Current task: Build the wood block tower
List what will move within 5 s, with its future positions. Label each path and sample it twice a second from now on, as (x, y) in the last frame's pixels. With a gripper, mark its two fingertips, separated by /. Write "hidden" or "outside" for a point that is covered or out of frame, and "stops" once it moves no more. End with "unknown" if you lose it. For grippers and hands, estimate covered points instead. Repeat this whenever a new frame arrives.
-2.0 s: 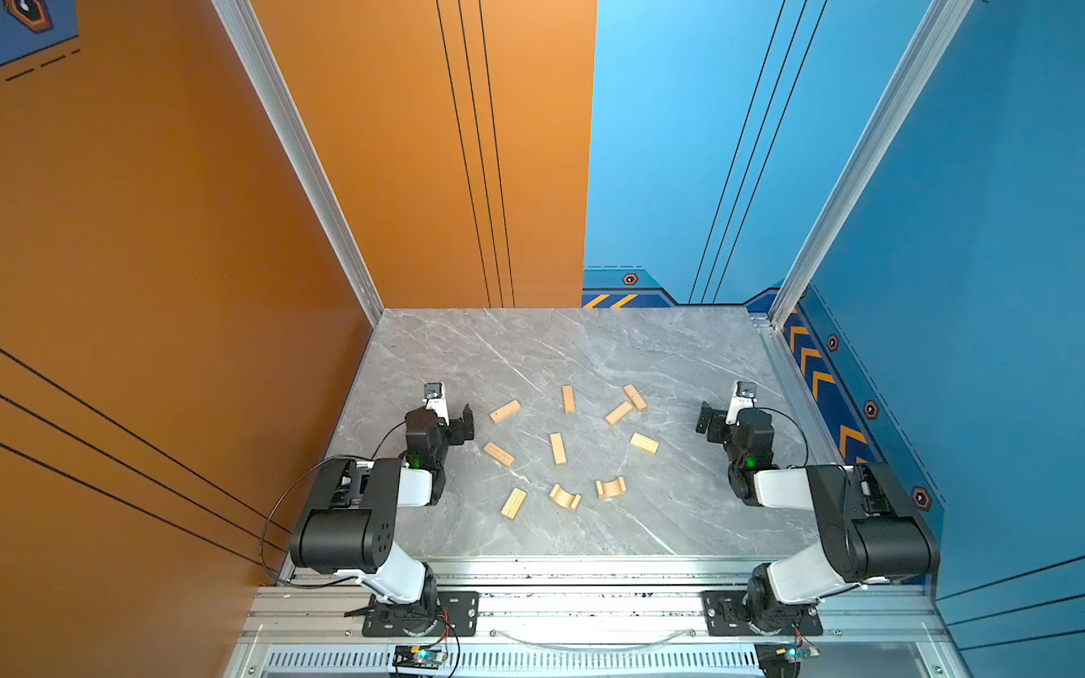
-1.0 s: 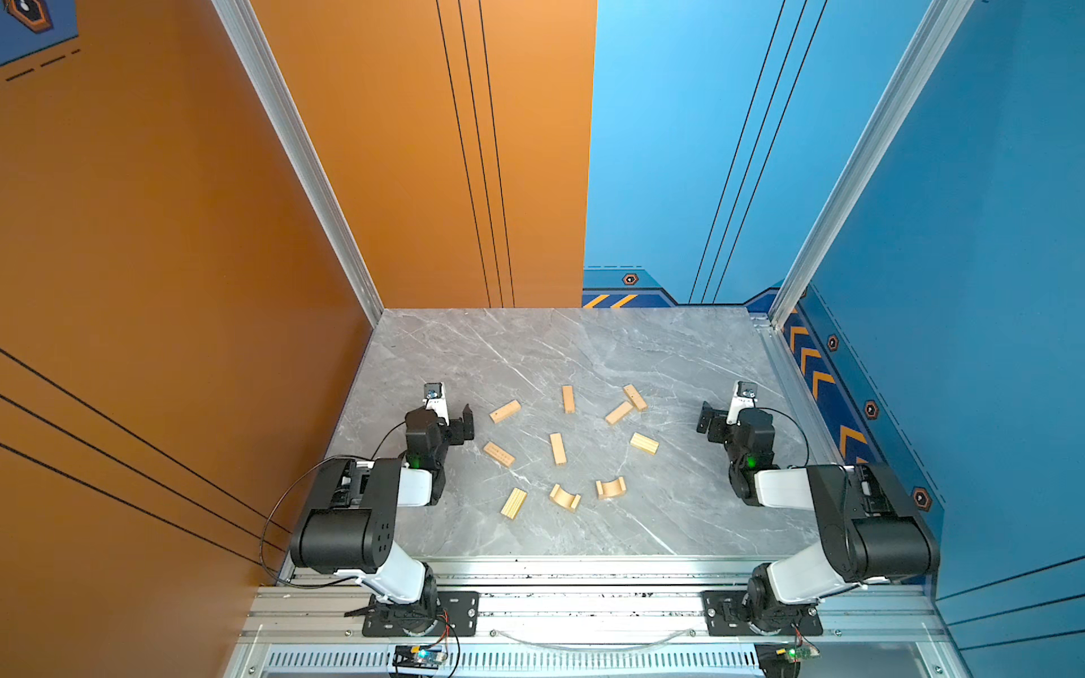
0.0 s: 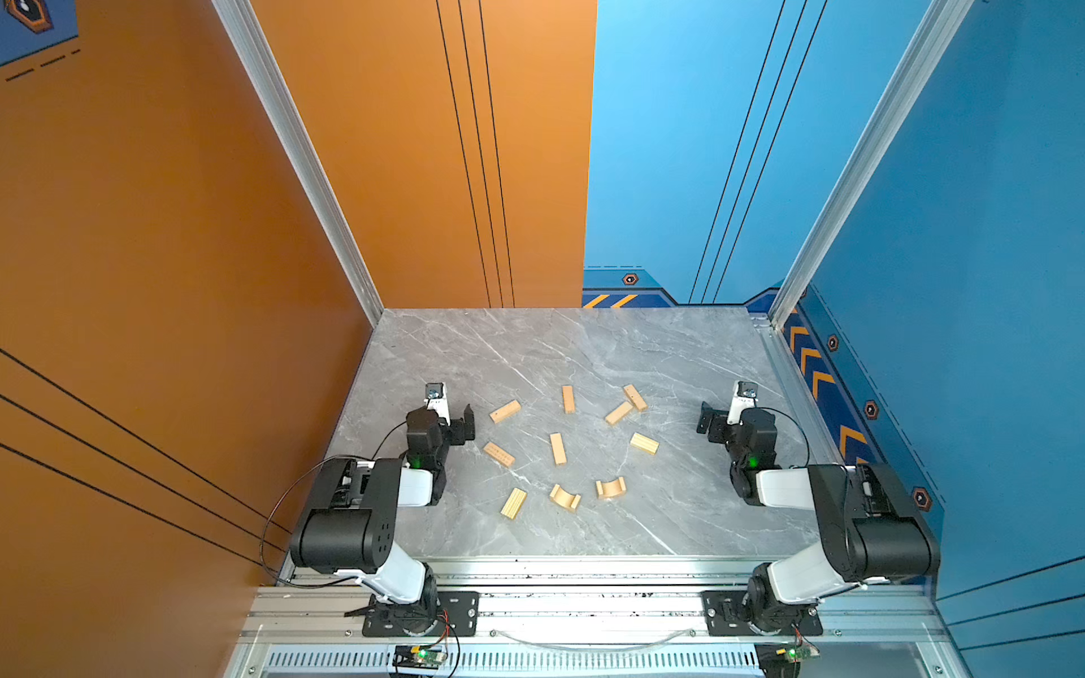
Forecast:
rectangular wooden block: (634, 397) (634, 397) (634, 397) (634, 397) (634, 397) (634, 397) (639, 398) (643, 400) (638, 396) (625, 387) (612, 387)
robot's left gripper: (429, 407)/(470, 407) (429, 407)/(470, 407) (429, 385)/(472, 386) (494, 371)/(537, 381) (503, 397)/(549, 407) (507, 403)/(550, 415) (505, 399)/(549, 412) (505, 399)/(549, 411) (498, 398)/(543, 409) stops
robot's right gripper: (704, 405)/(745, 410) (704, 405)/(745, 410) (705, 382)/(750, 387) (671, 351)/(716, 356) (640, 381)/(667, 380) (625, 390)/(649, 388) (631, 395)/(647, 395) (639, 394)/(649, 394) (637, 393)/(646, 394) (621, 380)/(630, 381) (597, 382)/(606, 382)

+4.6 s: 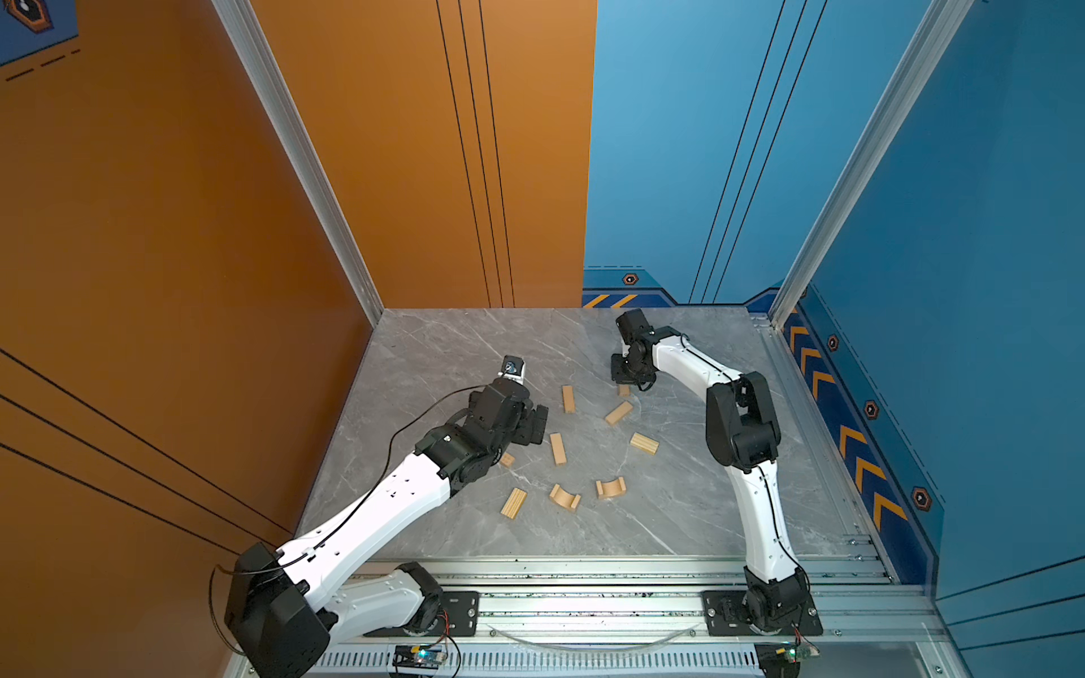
rectangular wooden block: (622, 385) (609, 388) (598, 390) (598, 390) hidden hidden hidden hidden hidden hidden hidden
robot's left gripper: (494, 398)/(540, 408) (493, 402)/(538, 412) (491, 404)/(536, 413) (490, 415)/(535, 422) (512, 448)/(555, 458) (505, 457)/(548, 466) (505, 459)/(548, 468) (503, 455)/(546, 463) (509, 450)/(551, 456) stops
robot's right gripper: (618, 379)/(626, 379) (594, 383)/(602, 384) (589, 384)/(608, 385) (579, 372)/(600, 373) (564, 381)/(584, 380) (564, 398)/(582, 397) (567, 397)/(577, 396) (570, 393)/(579, 392) (579, 387)/(587, 387) stops

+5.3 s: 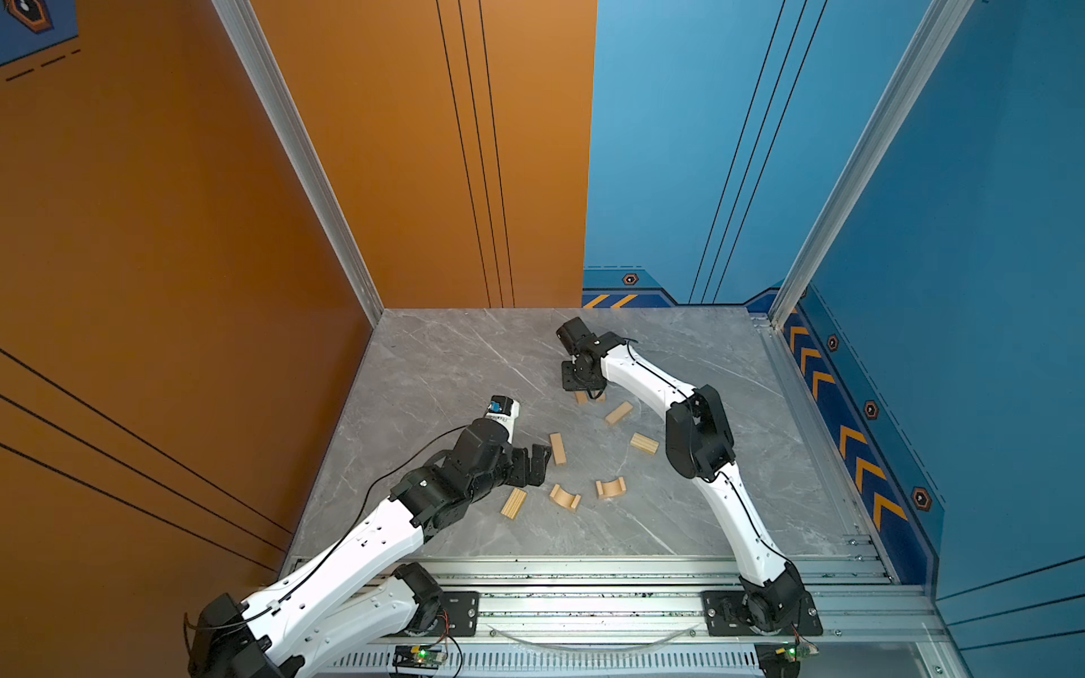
robot's left gripper: (508, 444)/(550, 451) (506, 443)/(548, 449) (505, 442)/(547, 448) (505, 442)/(547, 448) (505, 442)/(547, 448) (506, 440)/(548, 446) (513, 443)/(555, 450) (563, 464)/(604, 486) (601, 467)/(644, 495) (595, 454)/(638, 481) (588, 445)/(631, 470)
robot's right gripper: (569, 384)/(585, 384) (573, 388)/(583, 388) (575, 387)/(585, 387) (578, 386)/(588, 386) (578, 388)/(590, 388) (570, 380)/(590, 380) (576, 372)/(602, 370) (600, 416)/(637, 408) (614, 414)/(651, 408) (602, 415)/(635, 412) (599, 409)/(631, 406)

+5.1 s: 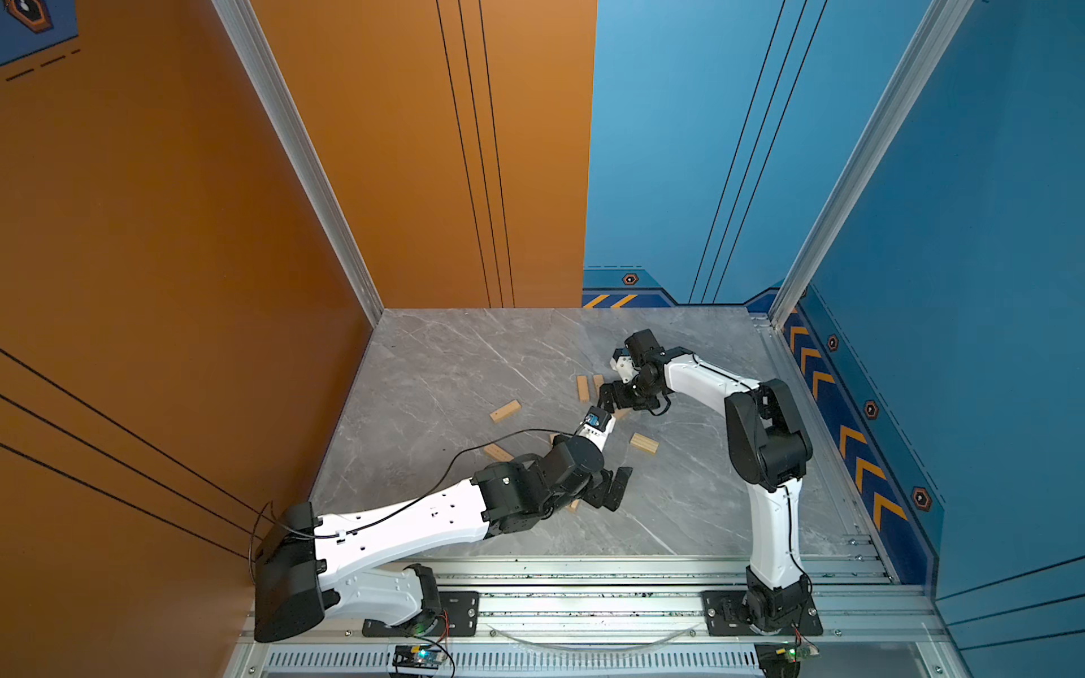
robot's left gripper: (586, 446)/(630, 470) (571, 452)/(614, 475) (563, 454)/(606, 476) (552, 452)/(595, 472) (541, 451)/(583, 469) (536, 448)/(578, 465) (531, 449)/(572, 464) (530, 449)/(570, 464) (527, 450)/(567, 465) stops
robot's right gripper: (599, 409)/(630, 407) (592, 423)/(624, 418) (591, 430)/(626, 424) (589, 423)/(626, 422) (592, 423)/(624, 421) (590, 421)/(624, 421) (594, 420)/(624, 421) (594, 421)/(628, 423) (595, 421)/(627, 424) (596, 421)/(626, 424) (585, 392)/(615, 393)

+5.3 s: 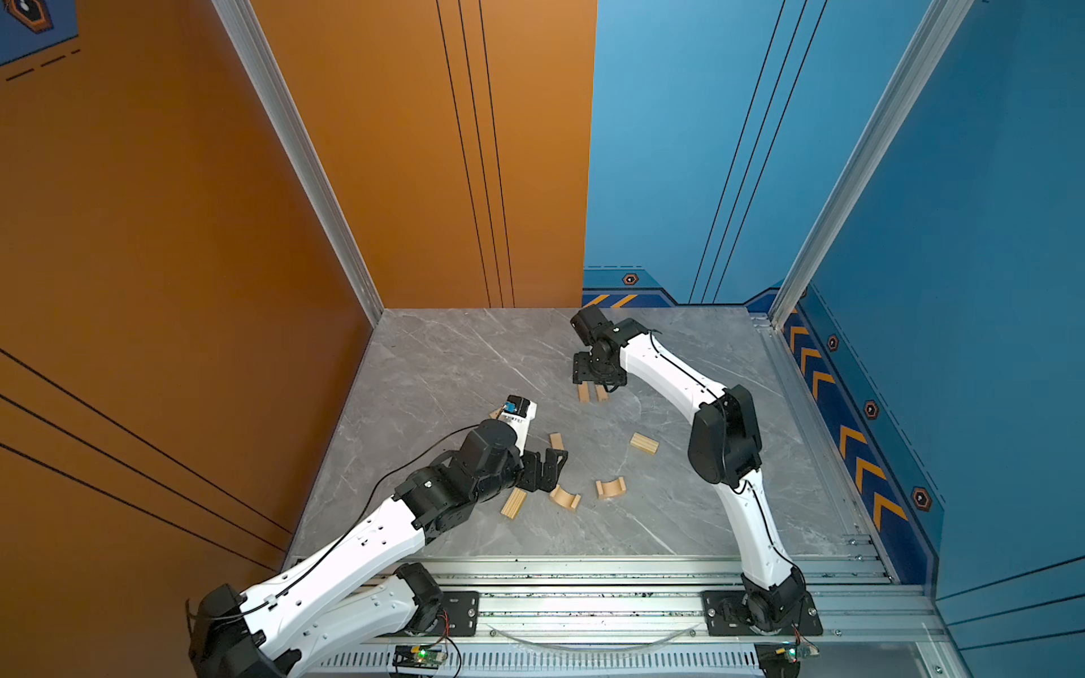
robot's left gripper: (525, 443)/(566, 455) (531, 433)/(572, 443) (534, 429)/(574, 438) (534, 427)/(574, 436) (533, 426)/(573, 435) (533, 425)/(573, 433) (533, 425)/(572, 433) (526, 428)/(566, 437) (532, 483)/(572, 503) (517, 505)/(559, 525) (487, 495)/(530, 503)
robot's right gripper: (580, 378)/(610, 379) (586, 370)/(615, 371) (582, 376)/(609, 376) (579, 377)/(607, 377) (578, 377)/(605, 377) (579, 381)/(606, 380) (575, 381)/(608, 380) (576, 362)/(613, 361) (593, 416)/(632, 410) (586, 446)/(625, 438) (548, 447)/(585, 437)

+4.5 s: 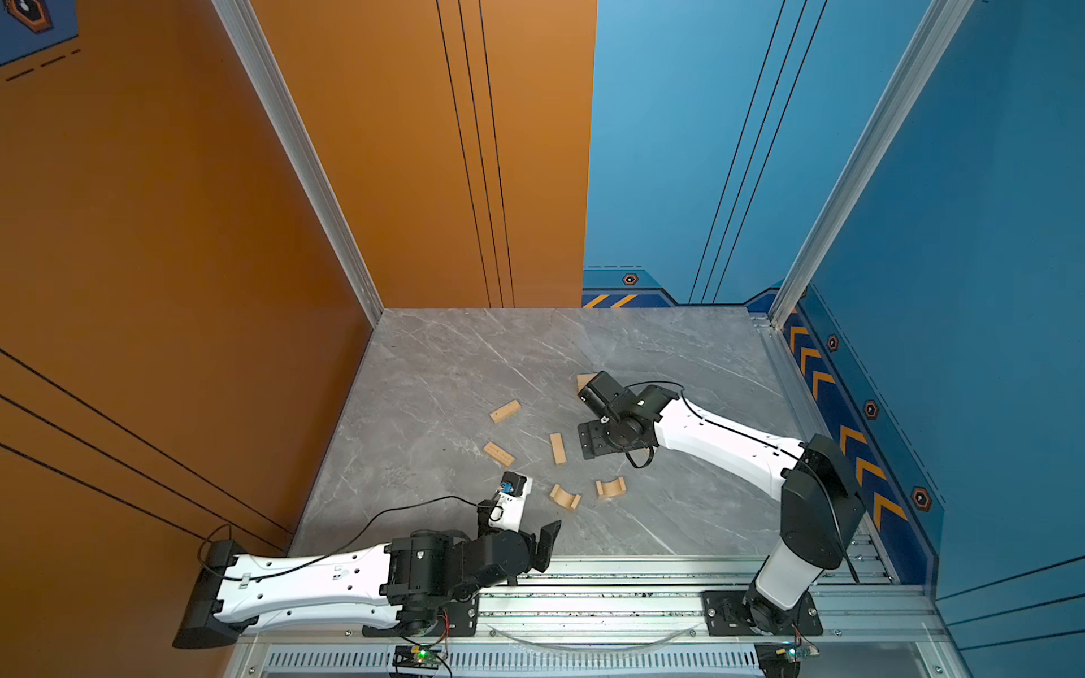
robot's left gripper: (517, 505)/(559, 525) (487, 495)/(530, 503) (481, 490)/(524, 493) (472, 482)/(515, 480) (468, 482)/(509, 475) (471, 479)/(511, 470) (475, 476)/(514, 468) (477, 470)/(516, 463) stops
robot's right gripper: (586, 446)/(625, 438) (548, 447)/(585, 437) (578, 428)/(617, 423) (567, 430)/(604, 425) (545, 433)/(579, 427) (540, 442)/(573, 434) (553, 455)/(586, 445) (584, 445)/(618, 436) (569, 441)/(607, 432) (559, 448)/(596, 441) (558, 444)/(593, 438)

